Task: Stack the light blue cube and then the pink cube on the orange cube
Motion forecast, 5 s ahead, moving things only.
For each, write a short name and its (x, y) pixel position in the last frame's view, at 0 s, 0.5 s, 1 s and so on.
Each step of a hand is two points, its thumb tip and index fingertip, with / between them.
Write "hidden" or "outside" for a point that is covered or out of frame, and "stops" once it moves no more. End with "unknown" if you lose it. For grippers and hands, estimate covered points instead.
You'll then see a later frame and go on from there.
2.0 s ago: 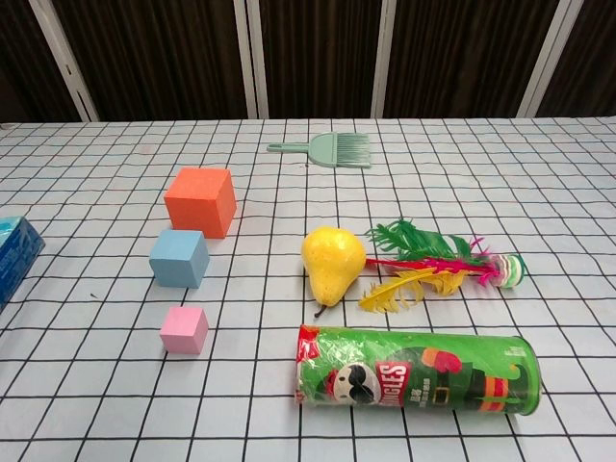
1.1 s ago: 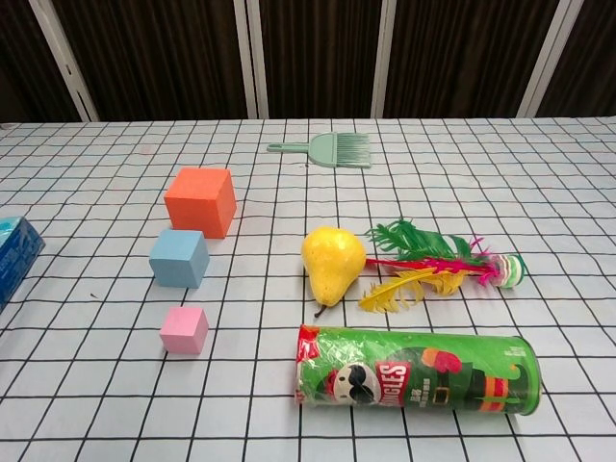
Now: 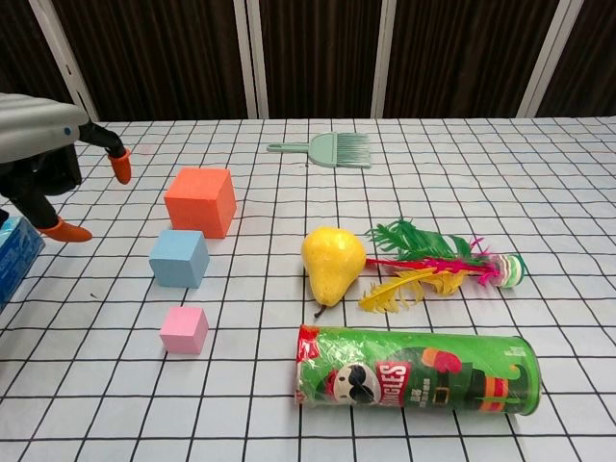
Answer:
light blue cube: (179, 258) (179, 258) (179, 258) (179, 258) (180, 261) (178, 250) (157, 193) (141, 146) (161, 146) (179, 155) (188, 160)
robot hand with orange fingertips: (90, 236)/(125, 182) (124, 242)/(151, 193) (140, 255)/(168, 208) (152, 268)/(180, 223) (160, 276)/(187, 233) (159, 259)/(183, 221) (136, 199)/(158, 160) (122, 151)/(138, 115) (146, 150)/(158, 116) (166, 158)/(177, 126) (176, 163)/(187, 132)

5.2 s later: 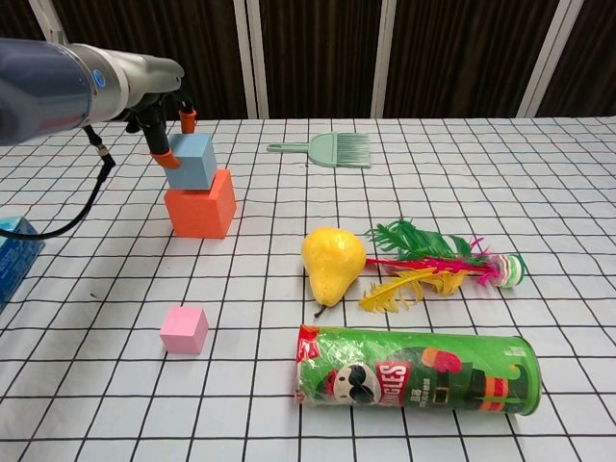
robot hand with orange fingertips: (177, 165)/(188, 133) (178, 168)/(188, 136) (176, 169)/(187, 139) (178, 171)/(190, 138) (177, 172)/(196, 119) (103, 131)/(132, 64) (37, 160)/(78, 97) (62, 276)/(106, 227) (109, 309)/(146, 265) (155, 332)/(189, 288) (170, 336)/(201, 292)

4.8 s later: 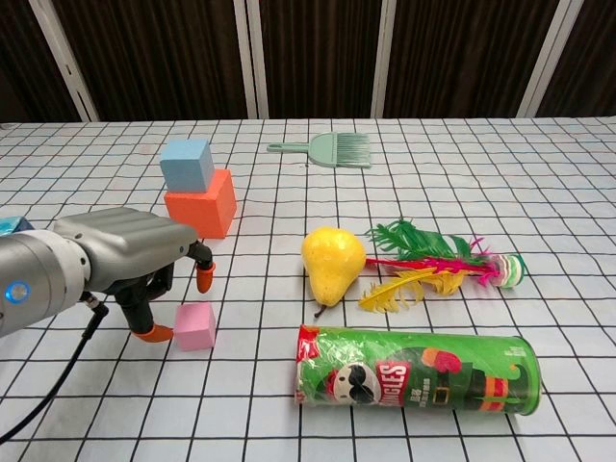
pink cube: (194, 326) (194, 326) (194, 326) (194, 326) (194, 326) (197, 323) (200, 319) (200, 317) stops
robot hand with orange fingertips: (171, 334)/(203, 292) (168, 339)/(198, 294) (167, 343)/(198, 294) (159, 342)/(197, 282) (172, 341)/(209, 277) (178, 332)/(216, 267) (180, 323)/(216, 258) (170, 315)/(203, 252) (155, 326)/(186, 265) (162, 339)/(186, 282) (192, 329)/(212, 281)

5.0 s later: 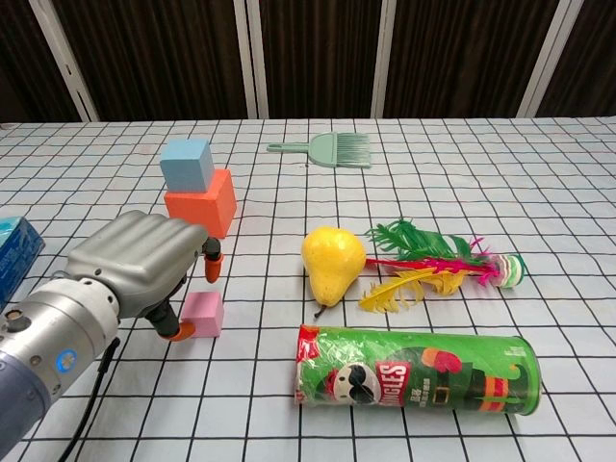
pink cube: (202, 314) (202, 311) (202, 310) (201, 303) (198, 287) (179, 181) (165, 101) (161, 105) (158, 116) (168, 128) (175, 133)
robot hand with orange fingertips: (192, 329)/(212, 281) (188, 320)/(205, 280) (192, 325)/(210, 282) (196, 321)/(213, 282) (195, 302)/(210, 265) (177, 193)/(187, 157) (167, 112)/(169, 78) (164, 115)/(166, 84) (160, 126)/(163, 96) (172, 136)/(175, 107) (178, 142)/(181, 112)

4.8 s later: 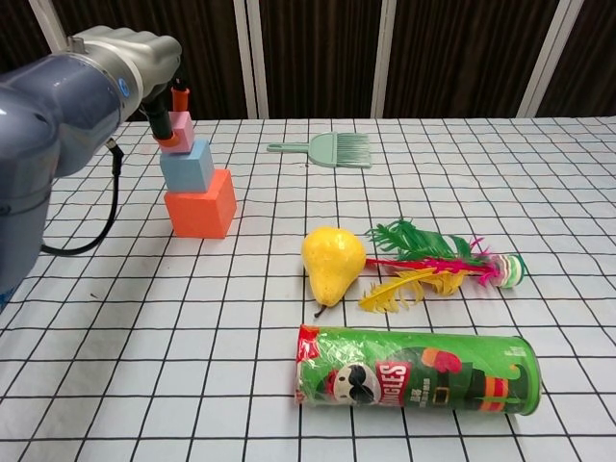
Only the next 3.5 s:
robot hand with orange fingertips: (177, 141)/(180, 112) (180, 143)/(183, 114) (177, 141)/(179, 111) (179, 145)/(182, 115) (181, 146)/(184, 114) (178, 136)/(190, 77) (18, 47)/(43, 0) outside

